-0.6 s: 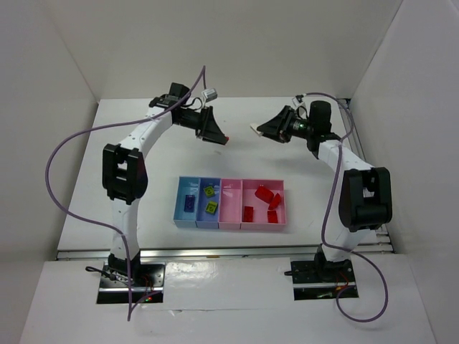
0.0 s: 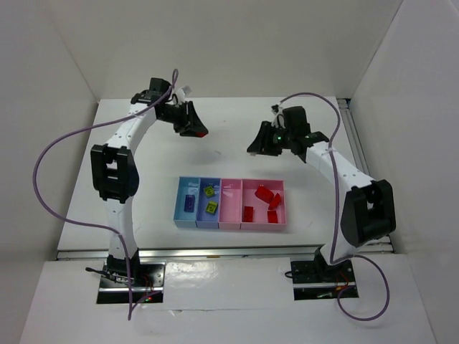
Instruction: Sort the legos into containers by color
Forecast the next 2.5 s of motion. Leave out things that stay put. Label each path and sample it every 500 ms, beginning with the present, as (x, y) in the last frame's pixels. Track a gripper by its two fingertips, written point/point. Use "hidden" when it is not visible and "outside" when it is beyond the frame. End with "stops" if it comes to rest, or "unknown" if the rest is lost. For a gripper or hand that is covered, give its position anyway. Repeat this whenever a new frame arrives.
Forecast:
red lego brick: (201, 133) (188, 133) (190, 135) (230, 162) (256, 195) (250, 204)
cream lego brick: (253, 153) (233, 184) (231, 195) stops
robot's left gripper: (203, 136)/(207, 133) (187, 135)/(194, 133) (190, 137)/(197, 135) (239, 170)/(247, 171) (251, 188)/(268, 197) (227, 162)/(248, 168)
robot's right gripper: (248, 150)/(255, 151) (234, 185)/(242, 182) (226, 187)/(241, 181) (285, 146)/(307, 154) (309, 150)/(329, 165) (315, 143)/(335, 158)

